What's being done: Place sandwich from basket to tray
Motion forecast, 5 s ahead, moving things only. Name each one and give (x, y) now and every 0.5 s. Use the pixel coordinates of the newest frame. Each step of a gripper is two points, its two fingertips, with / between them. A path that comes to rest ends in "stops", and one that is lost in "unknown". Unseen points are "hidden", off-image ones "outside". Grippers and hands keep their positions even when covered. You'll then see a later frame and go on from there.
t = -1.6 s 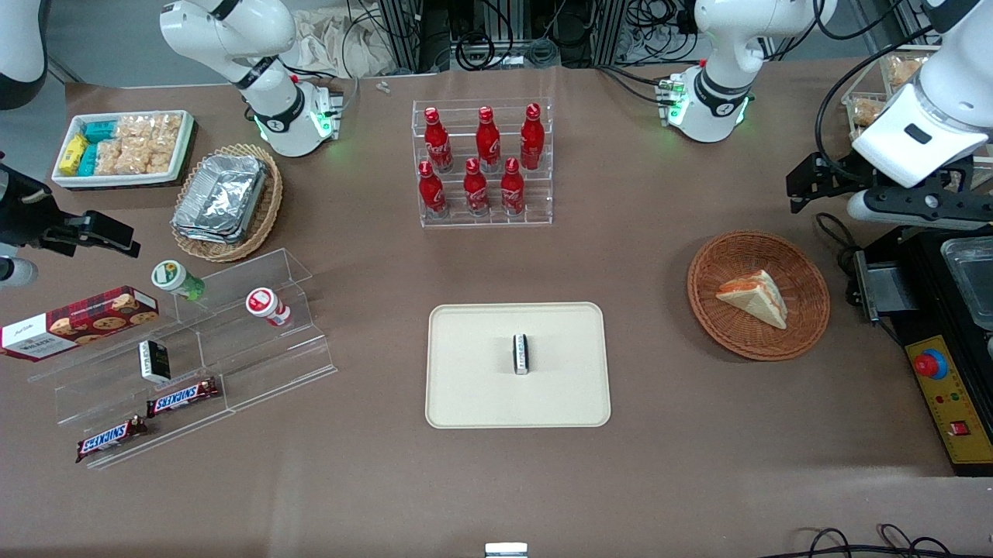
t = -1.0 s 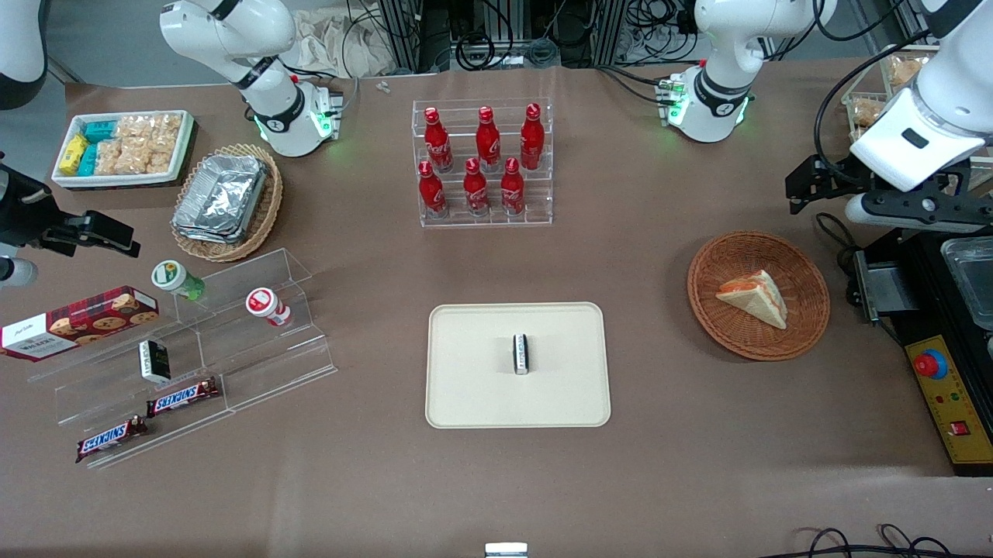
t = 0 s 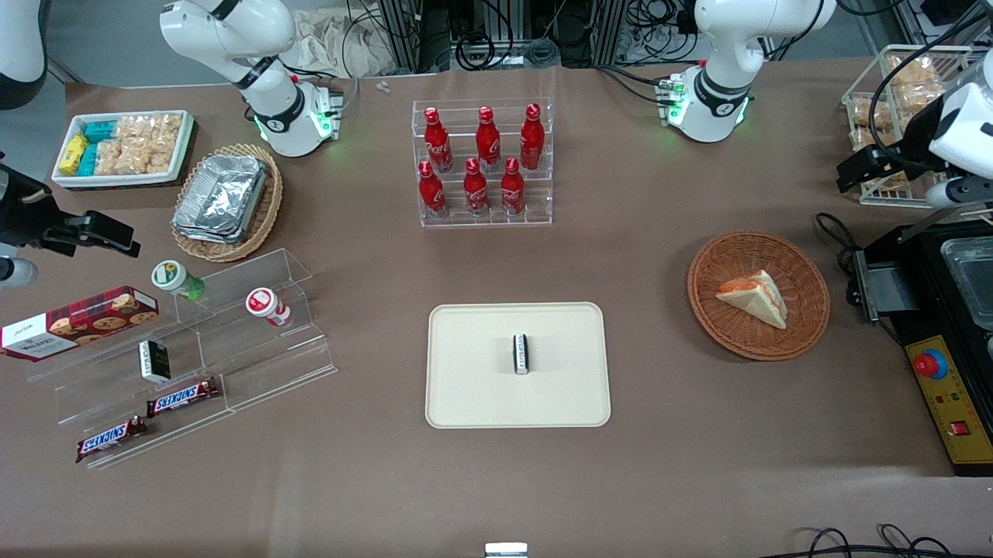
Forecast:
triangular sandwich: (754, 298) (754, 298) (754, 298) (754, 298) (754, 298) (754, 298) (759, 300) (767, 299) (790, 275) (795, 261) (712, 266)
gripper: (841, 188)/(902, 177) (820, 222)/(865, 196) (793, 250)/(827, 221) (771, 274)/(797, 242) (757, 298)/(779, 266) (746, 308)/(767, 277) (755, 304)/(765, 288) (765, 304)/(770, 296) (790, 276)/(797, 269) (798, 261)/(808, 255) (698, 250)/(710, 249)

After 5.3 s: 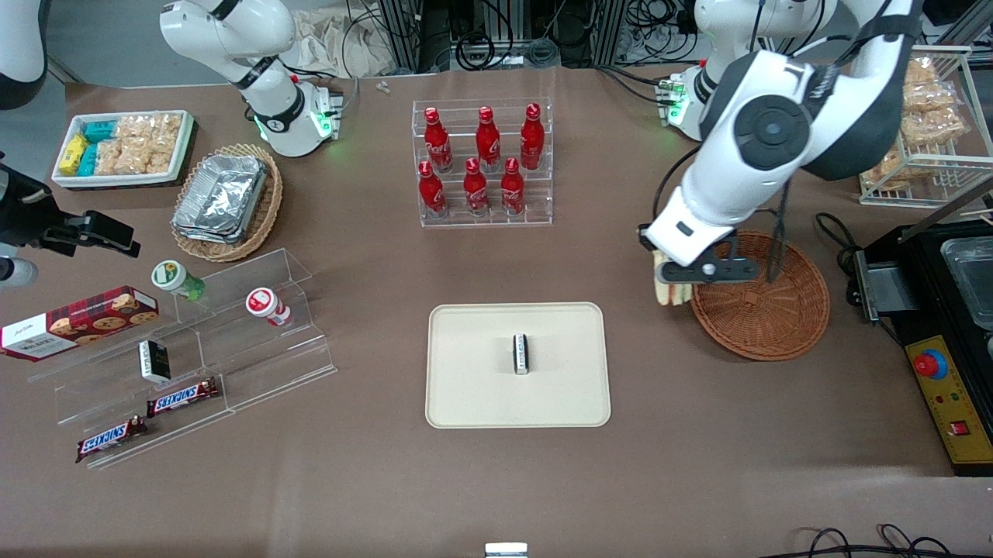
triangular sandwich: (672, 271) (627, 290) (598, 316) (588, 334) (586, 347) stops
gripper: (661, 253)/(673, 253) (620, 271)/(631, 272) (592, 303)/(602, 305) (583, 319)/(593, 322) (583, 337)/(592, 339) (580, 347)/(594, 350) (565, 347)/(605, 355) (571, 344)/(616, 347) (603, 299)/(656, 299) (690, 263)/(749, 264) (766, 217)/(828, 214)

